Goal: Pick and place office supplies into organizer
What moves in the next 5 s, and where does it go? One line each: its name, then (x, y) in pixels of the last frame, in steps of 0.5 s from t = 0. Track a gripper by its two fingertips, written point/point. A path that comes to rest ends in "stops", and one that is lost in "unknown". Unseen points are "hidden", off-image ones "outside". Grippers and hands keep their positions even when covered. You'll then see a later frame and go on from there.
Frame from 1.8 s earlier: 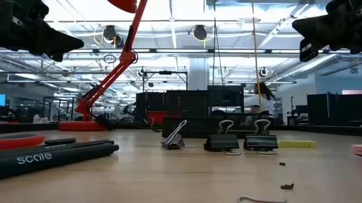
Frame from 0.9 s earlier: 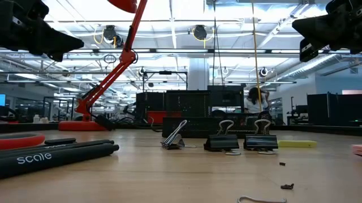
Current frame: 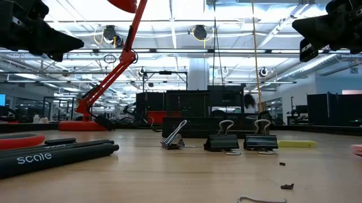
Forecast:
robot's left gripper: (83, 44)/(82, 43) (83, 44)/(82, 43) (83, 44)/(82, 43) (83, 44)/(82, 43) (83, 44)/(82, 43) (83, 41)/(82, 39) (84, 32)/(83, 29) (85, 15)/(84, 14) (84, 18)/(84, 16) (83, 20)/(84, 19) (84, 21)/(84, 20)
robot's right gripper: (296, 33)/(296, 33) (296, 33)/(296, 33) (296, 33)/(296, 33) (296, 33)/(296, 33) (296, 33)/(296, 33) (296, 33)/(296, 33) (296, 27)/(296, 27) (288, 20)/(287, 20) outside outside (247, 44)/(239, 50)

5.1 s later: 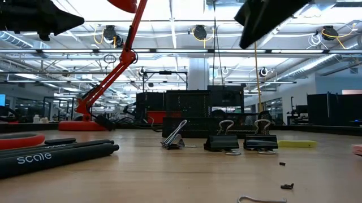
yellow eraser: (297, 144) (297, 144) (297, 144) (297, 144) (290, 137) (273, 119) (255, 101) (229, 88) (190, 79) (185, 95) (192, 109)
robot's right gripper: (254, 48)/(243, 57) (274, 85)/(258, 90) (283, 123)/(269, 124) (288, 147)/(274, 142) (296, 168)/(282, 162) (290, 165)/(284, 162) (253, 111)/(250, 111) (202, 67)/(201, 69) (179, 80)/(179, 78) (177, 106)/(177, 103) (187, 115)/(187, 112)

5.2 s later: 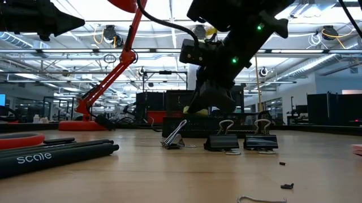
robot's right gripper: (190, 120)/(190, 116) (185, 121)/(186, 118) (185, 124)/(186, 121) (187, 130)/(187, 127) (186, 130)/(188, 124) (180, 122)/(181, 117) (168, 72)/(168, 72) (193, 74)/(193, 74) (188, 74)/(188, 74) (236, 49)/(235, 49) (270, 80)/(256, 81)

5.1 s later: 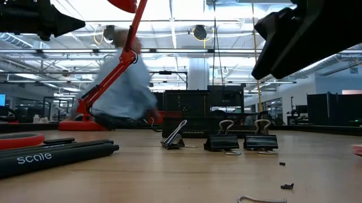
black binder clip: (261, 139) (261, 139) (261, 139) (260, 139) (250, 135) (227, 122) (204, 109) (185, 101) (188, 113) (196, 119) hidden
black binder clip: (222, 140) (222, 140) (222, 140) (222, 140) (222, 140) (219, 140) (215, 140) stops
robot's right gripper: (269, 86)/(252, 87) (270, 119)/(251, 115) (263, 140)/(250, 134) (259, 140)/(249, 135) (247, 133)/(246, 133) (207, 72)/(207, 72) (187, 79)/(187, 79) (187, 102)/(187, 102) (189, 112)/(189, 111) (195, 117)/(195, 117) (194, 117)/(194, 115)

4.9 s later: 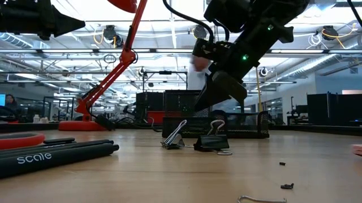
robot's left gripper: (85, 25)/(85, 24) (85, 25)/(85, 24) (86, 28)/(86, 28) (95, 34)/(94, 34) (133, 26)/(132, 25) (153, 40)/(151, 38) (176, 66)/(166, 60) (190, 99)/(165, 91) (196, 107)/(175, 101) (200, 126)/(179, 121) (194, 136)/(176, 132)
robot's right gripper: (194, 117)/(194, 116) (188, 92)/(188, 91) (202, 23)/(199, 24) (211, 16)/(210, 16) (246, 18)/(246, 18) (268, 31)/(268, 31) (266, 35)/(266, 35) (267, 39)/(267, 39) stops

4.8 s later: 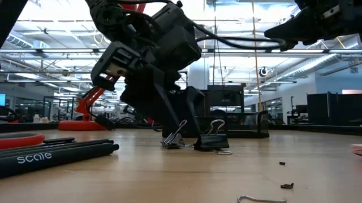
black binder clip: (175, 138) (176, 137) (181, 120) (179, 103) (176, 86) (176, 96) (177, 114) (176, 119) (175, 124) (174, 129) (174, 129)
robot's left gripper: (197, 135)/(176, 130) (187, 133)/(183, 132) (190, 101)/(190, 101) (178, 43)/(177, 43) (183, 71)/(183, 71) (189, 91)/(189, 91) (186, 108)/(185, 108) (186, 109)/(185, 110) (188, 57)/(187, 58) outside (100, 17)/(100, 17)

